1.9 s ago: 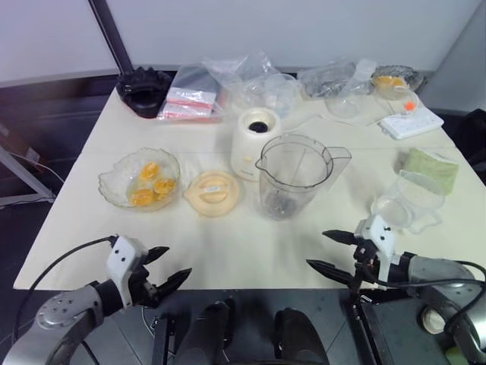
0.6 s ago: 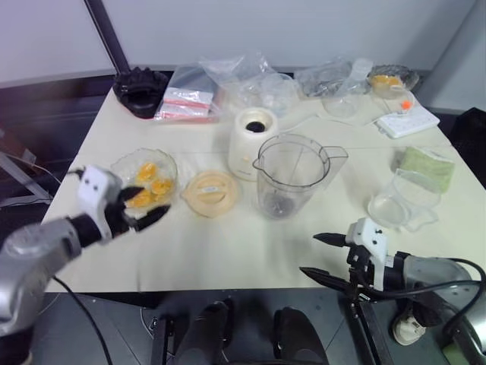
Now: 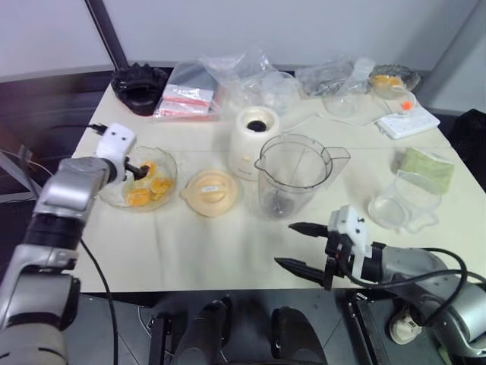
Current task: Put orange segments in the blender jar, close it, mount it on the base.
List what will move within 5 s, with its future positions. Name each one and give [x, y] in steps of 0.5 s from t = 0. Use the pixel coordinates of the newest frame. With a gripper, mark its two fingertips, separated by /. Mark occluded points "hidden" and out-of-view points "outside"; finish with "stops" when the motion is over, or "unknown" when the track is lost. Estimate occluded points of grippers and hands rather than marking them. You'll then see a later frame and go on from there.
left gripper: [138, 164]/[149, 168] [147, 169]/[157, 173] [150, 176]/[159, 179] [143, 174]/[149, 176] [133, 166]/[138, 168] [137, 164]/[144, 168] [144, 170]/[153, 175] [146, 172]/[154, 177] [147, 171]/[152, 174] [139, 168]/[146, 172] [152, 171]/[161, 178]
right gripper: [288, 226]/[274, 259] [292, 210]/[274, 240] [290, 202]/[270, 232] [290, 206]/[270, 236] [291, 208]/[272, 238] [291, 208]/[273, 237] [291, 209]/[272, 237] [291, 209]/[272, 236] [291, 207]/[271, 234] [291, 207]/[272, 234] [300, 205]/[282, 234]

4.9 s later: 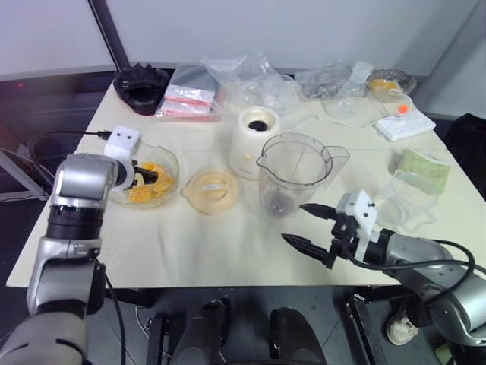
peeled orange segment: [163, 184] [160, 185] [161, 184] [163, 181] [160, 176] [139, 155] [98, 131] [183, 67] [303, 106] [289, 199] [286, 199]
left gripper: [149, 170]/[158, 176] [166, 176]/[172, 184] [165, 178]/[172, 186] [163, 177]/[171, 187] [157, 177]/[164, 185] [140, 162]/[144, 167] [104, 142]/[109, 145] [189, 82]/[194, 89] [301, 119]/[305, 125] [310, 137]/[308, 171] [274, 144]/[281, 177]
right gripper: [298, 206]/[281, 234] [304, 200]/[287, 232] [301, 195]/[284, 229] [300, 195]/[282, 229] [298, 194]/[280, 228] [297, 194]/[280, 228] [306, 189]/[287, 221] [336, 182]/[312, 211] [352, 188]/[322, 214] [352, 198]/[322, 222] [387, 206]/[362, 218]

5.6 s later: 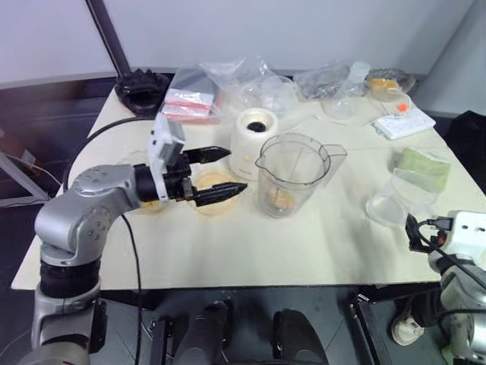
clear plastic measuring cup: [402, 198] [401, 195] [402, 193] [402, 190] [411, 119] [366, 88] [335, 101] [330, 109] [328, 112] [342, 96] [403, 123]
left gripper: [232, 152]/[248, 185] [232, 149]/[251, 182] [232, 149]/[253, 181] [230, 149]/[251, 180] [218, 147]/[236, 175] [218, 145]/[236, 174] [221, 147]/[239, 176] [222, 147]/[241, 176] [222, 148]/[241, 176] [224, 148]/[242, 176] [226, 155]/[243, 184]
right gripper: [429, 215]/[409, 214] [431, 209]/[415, 208] [430, 203]/[420, 202] [430, 198]/[423, 198] [441, 124]/[434, 125] [405, 78]/[400, 82] [372, 85]/[368, 91] [358, 79]/[356, 86] [354, 76]/[351, 82] [378, 78]/[374, 84] [433, 128]/[426, 131]

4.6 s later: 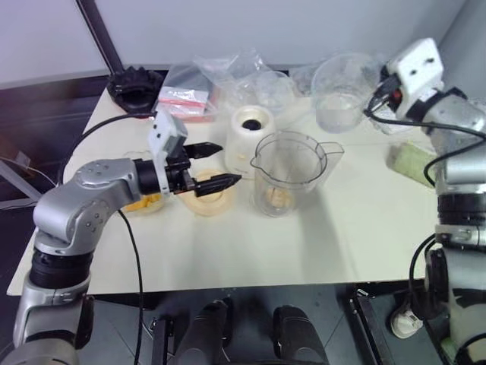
clear plastic measuring cup: [345, 92] [417, 131] [408, 175] [398, 185] [396, 184] [399, 186] [402, 189] [403, 191] [402, 191] [401, 190] [399, 188]
peach blender lid: [208, 193] [210, 192] [207, 193] [206, 193] [207, 193] [208, 193] [210, 192] [213, 192] [213, 180] [226, 124] [272, 135]
left gripper: [224, 148]/[242, 176] [226, 157]/[244, 186] [231, 164]/[247, 196] [229, 167]/[245, 198] [225, 166]/[239, 197] [218, 163]/[228, 192] [211, 160]/[217, 187] [213, 180]/[216, 202] [213, 172]/[217, 182] [225, 115]/[229, 127] [271, 126]/[274, 138]
right gripper: [384, 78]/[380, 84] [445, 141]/[438, 142] [432, 184]/[425, 185] [428, 195]/[412, 195] [425, 200]/[394, 202] [404, 204]/[368, 211] [384, 209]/[342, 221] [353, 191]/[318, 212] [362, 191]/[327, 211] [359, 212]/[328, 230] [359, 209]/[328, 224]

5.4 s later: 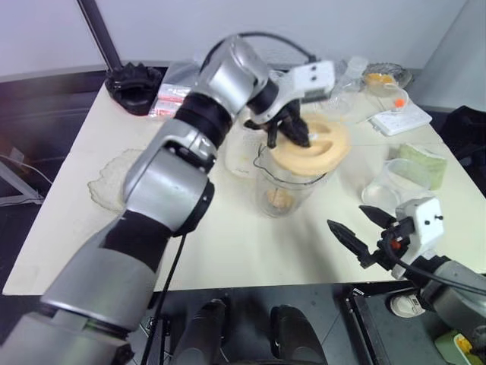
peeled orange segment: [279, 198] [283, 199] [284, 199] [285, 199] [287, 199] [291, 201] [289, 202] [285, 200] [316, 113] [264, 91] [248, 107]
clear plastic measuring cup: [396, 187] [402, 190] [402, 190] [400, 189] [402, 190] [406, 194] [406, 193] [399, 188] [398, 184] [397, 183] hidden
peach blender lid: [310, 144] [301, 156] [298, 161] [298, 162] [301, 163] [307, 162] [304, 164] [298, 164] [337, 39] [285, 2] [258, 24]
clear blender jar: [290, 174] [295, 175] [296, 175] [296, 176] [298, 176] [303, 178] [301, 178] [294, 176] [330, 79] [276, 51] [254, 71]
left gripper: [308, 134]/[310, 147] [301, 146]/[301, 159] [299, 151]/[299, 163] [300, 152]/[300, 165] [302, 153]/[302, 166] [308, 152]/[311, 163] [307, 141]/[318, 164] [287, 63]/[307, 96] [226, 110]/[250, 141] [188, 127]/[216, 152] [182, 125]/[212, 149]
right gripper: [359, 207]/[327, 220] [358, 206]/[326, 219] [354, 191]/[322, 205] [348, 169]/[317, 184] [338, 174]/[326, 181] [340, 178]/[333, 183] [339, 177]/[332, 183] [334, 176]/[328, 181] [375, 72]/[369, 78] [314, 51]/[310, 56] [290, 68]/[286, 74]

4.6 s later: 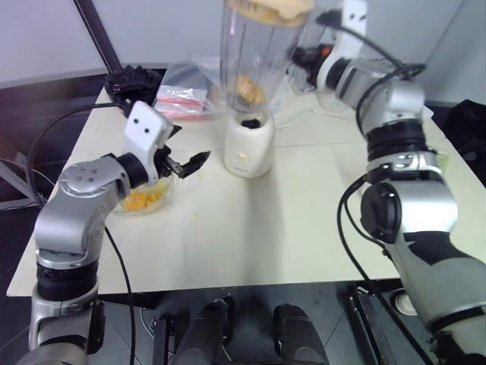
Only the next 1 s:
peeled orange segment: [249, 90] [248, 108] [248, 112]
peach blender lid: [270, 0] [257, 26] [254, 37]
clear blender jar: [260, 50] [254, 72] [252, 78]
right gripper: [296, 52]/[292, 57] [290, 69]/[286, 75] [288, 73]/[284, 78]

